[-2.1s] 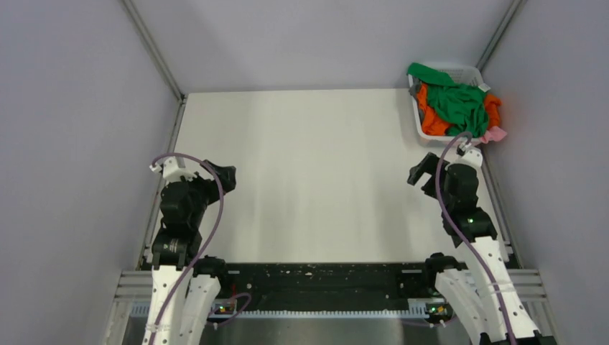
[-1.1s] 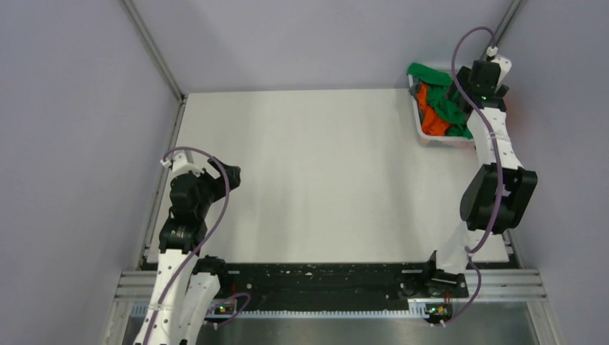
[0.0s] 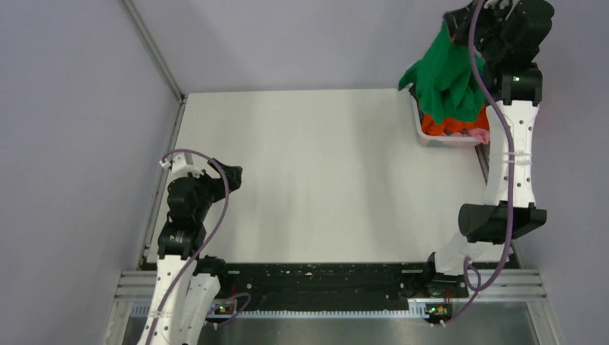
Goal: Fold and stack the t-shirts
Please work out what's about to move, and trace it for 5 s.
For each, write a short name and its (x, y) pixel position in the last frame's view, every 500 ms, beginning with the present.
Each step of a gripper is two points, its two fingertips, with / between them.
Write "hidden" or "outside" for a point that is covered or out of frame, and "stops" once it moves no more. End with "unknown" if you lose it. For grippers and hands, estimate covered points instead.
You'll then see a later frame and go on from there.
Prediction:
green t-shirt: (447, 78) (305, 144) (314, 213) (314, 214) (315, 214) (316, 214) (312, 193) (322, 178) (349, 187) (339, 193) (338, 191)
robot's left gripper: (218, 179)/(239, 167) (216, 184)/(236, 171) (218, 199)/(238, 183) (239, 237)/(256, 218) (255, 231)/(263, 221) (262, 222)/(262, 222) (250, 198)/(250, 198) (207, 157)/(207, 157) (183, 146)/(183, 146) (218, 197)/(240, 179) (228, 190)/(250, 175)
robot's right gripper: (443, 14)/(443, 14) (343, 76)/(344, 76) (381, 166)/(409, 169) (368, 177)/(394, 180) (339, 161)/(362, 158) (323, 168)/(340, 163) (350, 154)/(351, 154) (422, 86)/(422, 86) (454, 81)/(454, 81) (367, 135)/(395, 134) (365, 170)/(391, 173)

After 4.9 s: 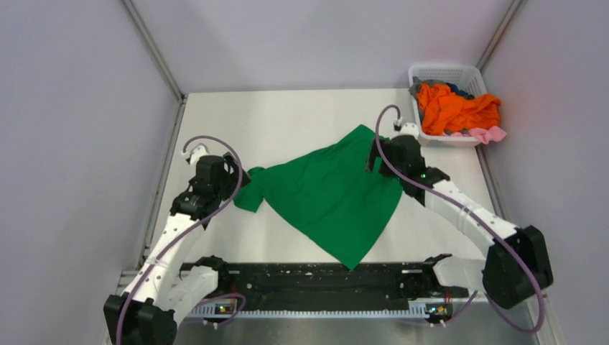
green t-shirt: (338, 192) (338, 191) (337, 185) (343, 178) (349, 176) stops
robot's left gripper: (224, 191)/(246, 174) (251, 192)/(272, 179) (219, 195)/(239, 178) (224, 203)/(242, 184) (244, 203)/(267, 194) (243, 207)/(256, 204) (245, 205)/(256, 202) (246, 205)/(256, 202) (253, 205)/(256, 203) (255, 210)/(255, 210) (256, 209)/(256, 209)
robot's right gripper: (367, 160)/(394, 163) (357, 193)/(380, 197) (358, 175)/(381, 181) (377, 155)/(400, 164) (394, 174)/(419, 185) (395, 187)/(420, 198) (395, 187)/(420, 198) (395, 187)/(420, 198) (395, 188)/(420, 199) (394, 196)/(419, 206) (382, 223)/(404, 230)

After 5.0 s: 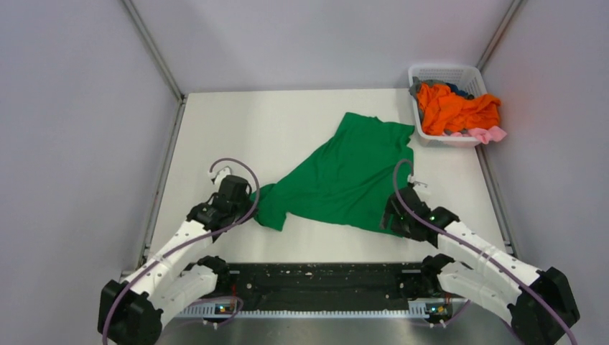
green t-shirt: (348, 178) (348, 178) (348, 178) (340, 163) (334, 167) (309, 196) (316, 191) stops
robot's left gripper: (256, 210)/(256, 210) (258, 210)/(258, 210) (257, 206)/(257, 206) (231, 139)/(231, 139) (100, 112)/(100, 112) (147, 49)/(147, 49) (247, 89)/(255, 87) (247, 98)/(269, 91) (264, 118)/(284, 109) (277, 116)/(294, 105) (281, 107)/(297, 96)
robot's right gripper: (383, 224)/(404, 231) (389, 228)/(403, 233) (393, 220)/(393, 220) (423, 137)/(423, 137) (506, 98)/(506, 98) (465, 94)/(466, 94) (396, 122)/(402, 124) (374, 103)/(398, 111) (358, 149)/(381, 153) (358, 156)/(381, 160) (362, 152)/(385, 156)

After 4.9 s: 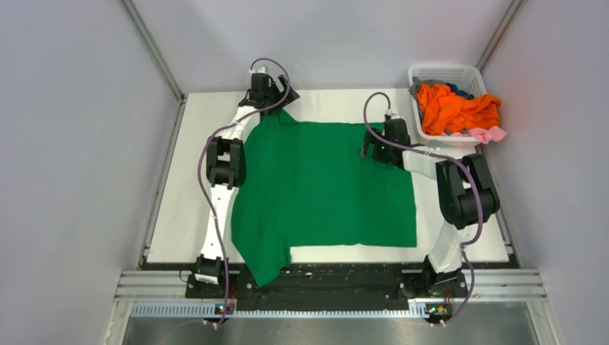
green t-shirt: (317, 189) (317, 189) (317, 189) (317, 189) (318, 188) (319, 187) (317, 186) (317, 186) (317, 184) (315, 170) (315, 170)
robot's left gripper: (281, 107)/(297, 96) (281, 102)/(298, 92) (277, 115)/(296, 105) (279, 122)/(298, 113) (287, 117)/(305, 106) (301, 102)/(316, 91) (281, 67)/(302, 58) (266, 138)/(288, 131) (261, 131)/(281, 123) (264, 115)/(282, 104) (257, 128)/(278, 117)
robot's right gripper: (361, 153)/(384, 157) (365, 150)/(388, 155) (365, 150)/(388, 155) (365, 150)/(388, 156) (364, 149)/(387, 154) (365, 148)/(388, 153) (367, 148)/(391, 153) (368, 142)/(393, 146) (364, 136)/(387, 140) (365, 125)/(387, 130) (378, 130)/(403, 136)

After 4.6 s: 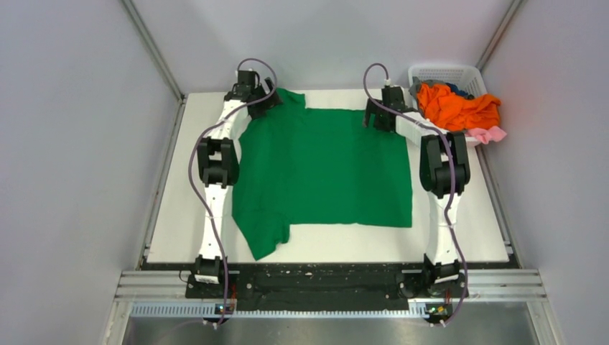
green t-shirt: (315, 170) (315, 170) (315, 170) (315, 170) (315, 170) (315, 170) (316, 169) (317, 166) (321, 160) (323, 154) (322, 150)
robot's left gripper: (264, 114)/(282, 103) (256, 146)/(280, 135) (248, 248)/(269, 237) (252, 257)/(264, 251) (259, 248)/(259, 248) (255, 245)/(255, 245) (256, 245)/(256, 245) (269, 229)/(269, 229) (273, 189)/(273, 189) (257, 159)/(257, 159) (255, 148)/(255, 148)
robot's right gripper: (366, 125)/(388, 129) (385, 142)/(411, 150) (393, 171)/(418, 180) (393, 172)/(419, 182) (393, 173)/(419, 183) (396, 201)/(418, 213) (396, 220)/(411, 231) (403, 220)/(404, 221) (401, 206)/(401, 206) (401, 186)/(401, 186) (403, 173)/(403, 173)

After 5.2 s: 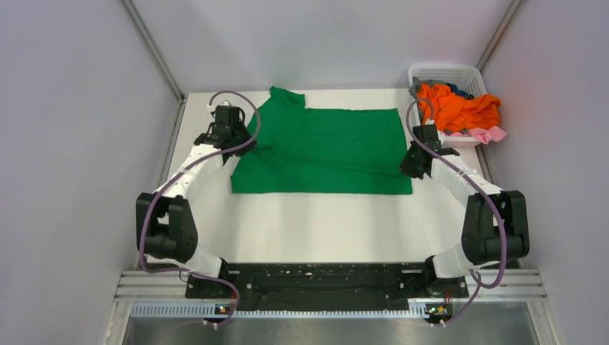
green t-shirt: (322, 149) (322, 149) (321, 152) (319, 169) (316, 199) stops
robot's left gripper: (253, 145)/(254, 145) (244, 138)/(264, 124) (262, 170)/(281, 156) (258, 195)/(276, 180) (251, 230)/(268, 212) (240, 204)/(260, 187) (253, 122)/(275, 109) (265, 128)/(287, 121) (264, 138)/(282, 134) (264, 136)/(276, 133) (268, 136)/(269, 136)
robot's right gripper: (403, 171)/(403, 171) (393, 156)/(415, 168) (363, 172)/(388, 177) (365, 196)/(390, 201) (368, 224)/(394, 232) (373, 199)/(399, 206) (376, 190)/(404, 196) (378, 187)/(406, 192) (379, 187)/(407, 192) (381, 185)/(409, 191) (379, 175)/(406, 182)

